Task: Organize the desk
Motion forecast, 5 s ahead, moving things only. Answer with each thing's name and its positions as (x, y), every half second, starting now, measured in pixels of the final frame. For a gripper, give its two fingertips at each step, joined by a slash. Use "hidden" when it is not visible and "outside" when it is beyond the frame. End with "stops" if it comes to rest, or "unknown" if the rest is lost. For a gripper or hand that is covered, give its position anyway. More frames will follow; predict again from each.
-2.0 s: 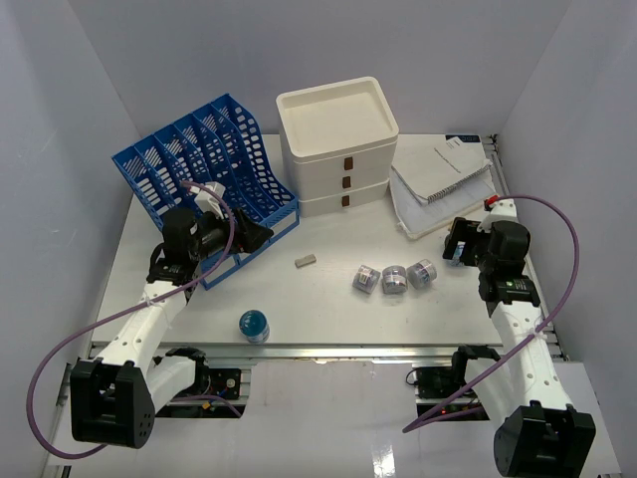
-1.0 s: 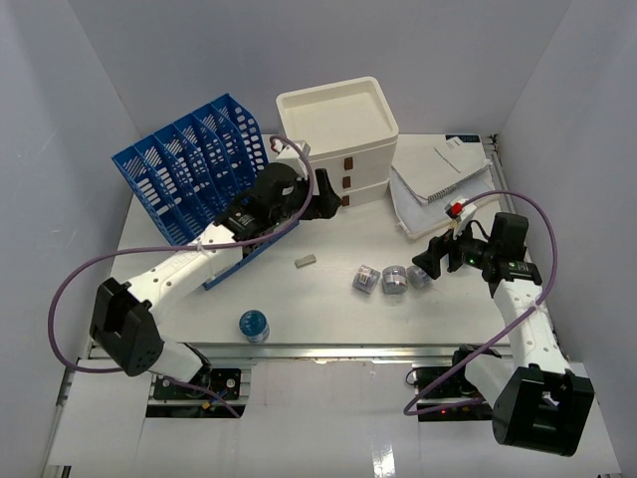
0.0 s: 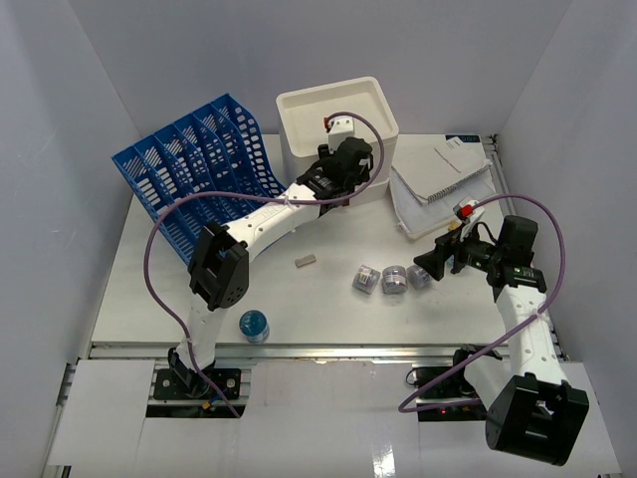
white top drawer: (341, 152) (341, 152) (341, 152) (341, 156) (343, 172) (345, 178) stops
robot's left gripper: (337, 168)/(358, 166) (342, 166)/(353, 165) (346, 165)/(347, 164) (347, 177)/(348, 176) (347, 198)/(348, 198) (349, 205)/(350, 205) (337, 214)/(358, 214) (322, 185)/(348, 199) (326, 158)/(342, 177) (330, 150)/(340, 169) (332, 149)/(341, 168)
robot's right gripper: (414, 258)/(435, 239) (415, 257)/(435, 239) (414, 258)/(434, 239) (414, 259)/(434, 240) (415, 259)/(435, 240) (414, 261)/(432, 244) (402, 221)/(422, 199) (378, 226)/(386, 188) (368, 224)/(368, 189) (364, 220)/(363, 196) (363, 220)/(362, 200)

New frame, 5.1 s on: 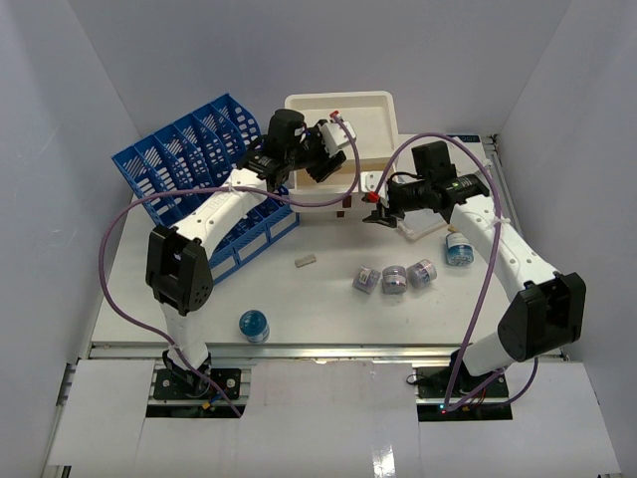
robot's left gripper: (332, 149)/(342, 167) (331, 148)/(340, 166) (329, 147)/(339, 164) (327, 147)/(338, 163) (329, 144)/(340, 161) (315, 128)/(337, 148) (257, 181)/(286, 196) (262, 256)/(286, 258) (268, 264)/(290, 266) (276, 270)/(296, 269) (276, 271)/(296, 271)
robot's right gripper: (363, 220)/(362, 200) (360, 202)/(362, 176) (356, 199)/(358, 178) (356, 204)/(356, 190) (358, 208)/(358, 190) (366, 207)/(376, 176) (416, 246)/(439, 225) (446, 242)/(479, 238) (448, 243)/(482, 241) (445, 246)/(473, 245) (444, 244)/(467, 243)

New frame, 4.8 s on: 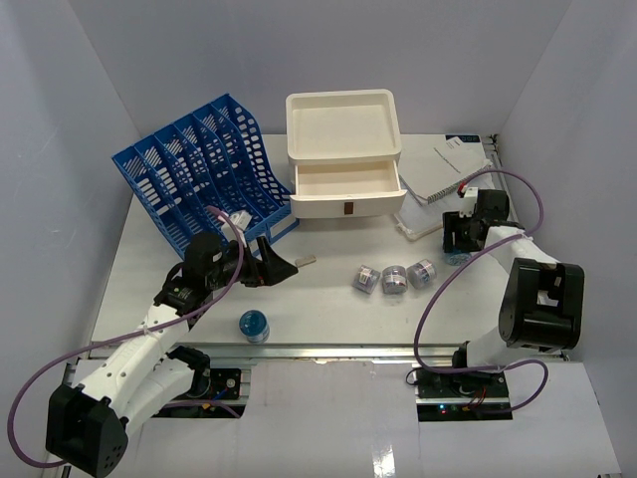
blue jar with white label: (457, 249) (441, 245) (426, 242) (383, 195) hidden hidden (371, 185) stops
blue jar with blue label: (254, 327) (254, 327) (254, 327) (254, 327) (254, 327) (254, 327) (254, 327) (254, 327) (254, 327) (265, 319) (279, 309)
robot's left gripper: (277, 269)/(297, 269) (274, 274)/(294, 275) (271, 281)/(291, 282) (269, 284)/(290, 283) (264, 284)/(287, 282) (257, 289)/(280, 283) (242, 317)/(266, 298) (237, 327)/(264, 306) (234, 334)/(264, 314) (246, 337)/(270, 322) (255, 332)/(279, 318)
robot's right gripper: (444, 247)/(469, 246) (440, 248)/(463, 245) (417, 251)/(435, 234) (373, 206)/(385, 177) (353, 191)/(361, 164) (361, 191)/(371, 156) (365, 212)/(375, 174) (380, 294)/(382, 257) (381, 303)/(381, 266) (381, 308)/(380, 272) (386, 318)/(379, 282)

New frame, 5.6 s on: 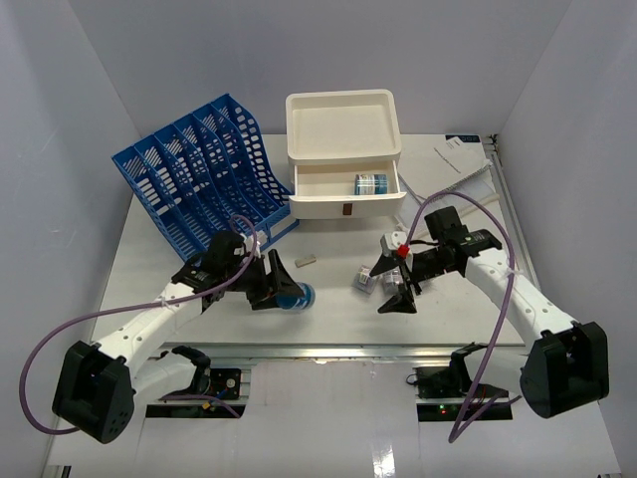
blue jar with blue label: (296, 297) (320, 247) (340, 217) (340, 203) (337, 198) (337, 191) (335, 186) (336, 175) (335, 177) (333, 179) (332, 187)
robot's left gripper: (286, 303)/(303, 293) (313, 255)/(324, 249) (335, 223)/(343, 215) (336, 213)/(344, 204) (335, 211)/(343, 201) (337, 204)/(342, 192) (335, 200)/(340, 187) (313, 184)/(332, 171) (259, 195)/(284, 185) (246, 219)/(272, 212) (280, 236)/(300, 235)
robot's right gripper: (377, 309)/(369, 275) (354, 257)/(366, 230) (341, 232)/(360, 212) (335, 211)/(358, 195) (331, 211)/(354, 194) (328, 202)/(351, 184) (327, 196)/(348, 180) (326, 184)/(348, 169) (325, 180)/(350, 171) (322, 182)/(350, 173) (314, 193)/(336, 166)

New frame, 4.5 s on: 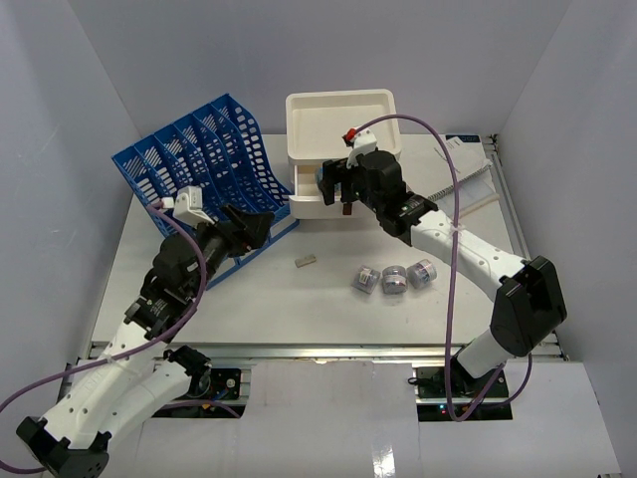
white drawer cabinet: (342, 153) (342, 153) (342, 153) (342, 153) (345, 152) (349, 146) (351, 143) (351, 143) (350, 141) (353, 139) (358, 139)
white top drawer: (347, 185) (347, 185) (347, 185) (347, 185) (348, 182) (351, 174) (352, 170) (352, 170) (350, 167) (350, 163) (353, 159)
blue jar with white label: hidden hidden (371, 185) (371, 185) (373, 183) (376, 176) (377, 171) (377, 171) (373, 169) (373, 166) (376, 160)
blue jar with blue label: (332, 179) (332, 187) (332, 187) (332, 187) (334, 182) (337, 174) (338, 169) (338, 169) (334, 165) (334, 160) (342, 151)
white spiral notebook: (440, 168) (440, 168) (440, 168) (440, 168) (441, 168) (445, 168) (447, 168) (447, 168) (447, 168) (449, 168) (457, 168)
translucent zip pouch: (441, 193) (441, 193) (441, 193) (441, 193) (442, 193) (446, 193) (448, 192) (448, 192) (448, 192) (450, 192) (458, 193)
robot's left gripper: (247, 221)/(273, 214) (283, 237)/(303, 236) (314, 240)/(324, 241) (324, 223)/(334, 224) (328, 214)/(337, 215) (337, 199)/(346, 198) (338, 197)/(347, 196) (337, 197)/(348, 197) (339, 196)/(349, 196) (345, 196)/(356, 195) (353, 187)/(363, 187)
robot's right gripper: (321, 182)/(351, 173) (313, 194)/(333, 166) (337, 182)/(345, 153) (335, 168)/(342, 145) (337, 158)/(340, 150) (336, 167)/(337, 164) (334, 168)/(339, 148) (345, 153)/(357, 128) (350, 146)/(354, 134) (350, 145)/(352, 134) (356, 144)/(358, 135)

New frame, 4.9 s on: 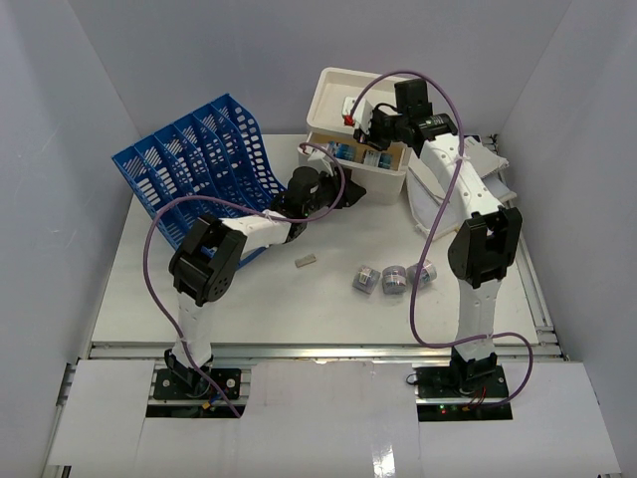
white middle drawer: hidden (351, 171) (350, 172) (349, 173) (349, 173) (349, 173) (349, 173) (349, 173) (348, 176) (343, 187) (338, 198)
robot's left gripper: (353, 189)/(364, 189) (350, 186)/(361, 187) (348, 180)/(359, 181) (352, 176)/(363, 177) (347, 174)/(361, 176) (323, 171)/(344, 179) (326, 200)/(343, 204) (333, 185)/(351, 188) (341, 182)/(344, 182) (336, 197)/(337, 197) (331, 219)/(332, 220)
robot's right gripper: (357, 143)/(359, 133) (353, 148)/(355, 139) (346, 155)/(347, 146) (344, 155)/(346, 145) (343, 157)/(348, 143) (354, 154)/(365, 131) (369, 217)/(383, 188) (378, 240)/(390, 212) (380, 241)/(392, 213) (383, 248)/(396, 220) (388, 253)/(403, 226)

